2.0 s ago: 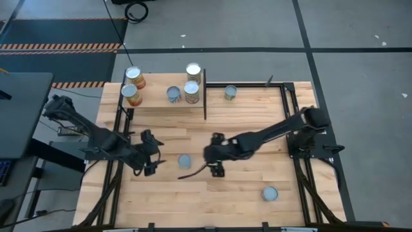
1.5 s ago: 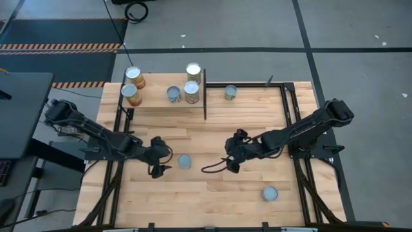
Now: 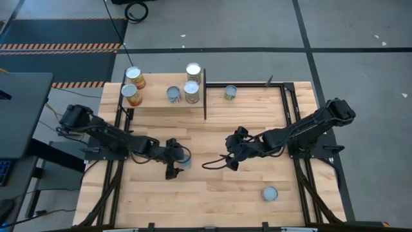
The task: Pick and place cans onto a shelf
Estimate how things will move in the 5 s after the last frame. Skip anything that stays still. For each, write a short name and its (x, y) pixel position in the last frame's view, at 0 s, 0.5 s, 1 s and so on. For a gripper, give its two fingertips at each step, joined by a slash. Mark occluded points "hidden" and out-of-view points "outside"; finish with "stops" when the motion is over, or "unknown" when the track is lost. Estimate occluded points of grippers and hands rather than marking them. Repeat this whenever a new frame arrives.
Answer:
short can with pink and blue label: (184, 161) (184, 161) (185, 162) (185, 164) (185, 166) (187, 159) (187, 153) stops
robot's left gripper: (183, 154)/(184, 170) (187, 153)/(188, 168) (188, 158)/(188, 168) (187, 156)/(187, 169) (187, 156)/(187, 169) (190, 156)/(190, 161) (191, 152)/(191, 152) (191, 155)/(191, 155) (188, 153)/(188, 154) (183, 147)/(183, 162) (185, 144)/(184, 159)

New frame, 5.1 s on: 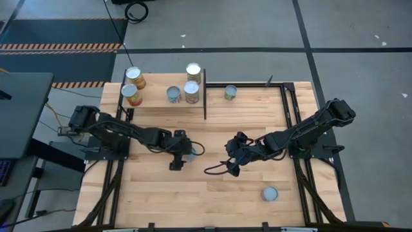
short can with pink and blue label: (189, 154) (190, 156) (189, 156) (180, 124) (176, 93) (173, 69) (173, 72) (175, 75) stops
robot's left gripper: (188, 146)/(186, 161) (193, 148)/(190, 164) (192, 151)/(191, 163) (178, 116)/(180, 130) (166, 67)/(173, 78) (173, 65)/(177, 75) (172, 68)/(176, 77) (175, 72)/(177, 81) (175, 72)/(178, 84) (174, 69)/(177, 82) (168, 60)/(171, 75)
robot's right gripper: (220, 162)/(225, 147) (220, 163)/(225, 148) (220, 163)/(225, 148) (217, 162)/(221, 146) (211, 151)/(212, 134) (214, 138)/(216, 123) (214, 139)/(216, 123) (215, 139)/(216, 123) (215, 139)/(216, 123) (216, 141)/(217, 125) (218, 132)/(220, 116)

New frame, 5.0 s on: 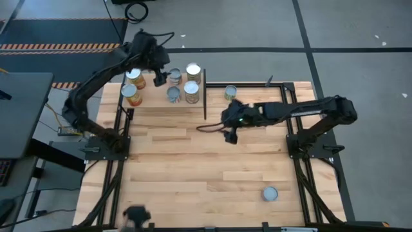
short can with green label: (230, 93) (230, 93) (230, 93) (230, 93) (230, 93) (230, 96) (229, 103) hidden (198, 150) (193, 152) (190, 154)
tall can with silver lid: (192, 92) (192, 92) (192, 92) (192, 92) (192, 92) (192, 92) (192, 92) (184, 97) stops
robot's left gripper: (168, 60)/(171, 75) (168, 106)/(165, 122) (169, 131)/(165, 147) (168, 135)/(167, 151) (170, 131)/(169, 147) (171, 129)/(171, 146) (171, 137)/(168, 154) (166, 143)/(163, 160) (165, 139)/(163, 155) (163, 130)/(163, 147) (160, 114)/(163, 129)
robot's right gripper: (218, 132)/(220, 116) (227, 115)/(235, 100) (228, 99)/(234, 86) (227, 98)/(231, 85) (226, 96)/(230, 83) (227, 99)/(231, 87) (226, 105)/(229, 97) (219, 142)/(222, 131) (203, 150)/(207, 140) (186, 161)/(188, 149) (186, 159)/(188, 142)

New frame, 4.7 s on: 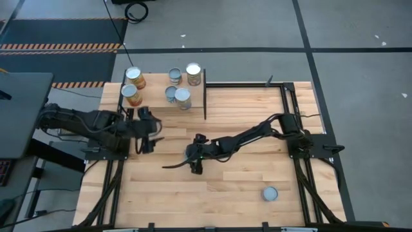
tall can with silver lid: (183, 99) (183, 99) (183, 99) (183, 99) (183, 99) (183, 99) (188, 96) (191, 93) stops
robot's left gripper: (162, 122)/(164, 138) (159, 113)/(163, 127) (162, 118)/(166, 131) (162, 117)/(167, 130) (162, 111)/(168, 124) (163, 108)/(168, 120) (163, 108)/(168, 121) (162, 107)/(168, 120) (161, 100)/(166, 109) (165, 97)/(169, 103) (165, 98)/(169, 104)
robot's right gripper: (187, 162)/(189, 148) (185, 147)/(186, 129) (178, 111)/(180, 94) (181, 94)/(181, 92) (180, 88)/(180, 88) (181, 94)/(181, 94) (187, 91)/(187, 91) (190, 88)/(190, 88) (192, 84)/(192, 84) (197, 87)/(197, 87) (199, 97)/(199, 97)

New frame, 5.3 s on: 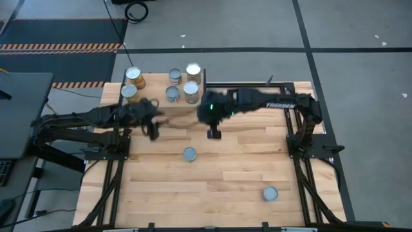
short can with green label: (189, 154) (189, 154) (187, 154) (183, 154) (180, 154) (178, 154) (176, 153) (175, 152) (173, 151) (171, 150) (169, 149)
robot's left gripper: (165, 113)/(167, 121) (166, 154)/(165, 162) (168, 154)/(167, 167) (170, 149)/(170, 163) (175, 144)/(175, 158) (181, 147)/(179, 161) (179, 149)/(178, 163) (179, 147)/(178, 162) (173, 143)/(173, 157) stops
robot's right gripper: (201, 122)/(201, 122) (203, 149)/(203, 148) (201, 154)/(202, 150) (191, 156)/(191, 152) (196, 156)/(196, 152) (199, 156)/(199, 152) (200, 156)/(200, 153) (200, 156)/(201, 153) (201, 156)/(201, 153) (201, 157)/(201, 153) (203, 160)/(203, 156)

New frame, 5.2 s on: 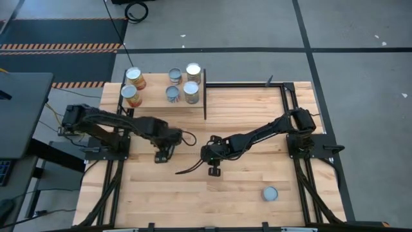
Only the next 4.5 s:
short can with green label: (168, 149) (157, 110) (154, 94) stops
robot's left gripper: (167, 142)/(167, 153) (153, 97)/(156, 110) (151, 86)/(154, 96) (153, 87)/(157, 98) (151, 88)/(155, 100) (149, 86)/(154, 99) (144, 74)/(152, 87) (173, 111)/(172, 127) (182, 143)/(181, 159) (182, 147)/(182, 162)
robot's right gripper: (206, 161)/(207, 157) (205, 160)/(206, 157) (204, 166)/(204, 162) (204, 166)/(204, 162) (204, 166)/(204, 162) (205, 166)/(204, 161) (206, 154)/(205, 149) (245, 186)/(245, 177) (272, 207)/(268, 187) (274, 204)/(267, 185)

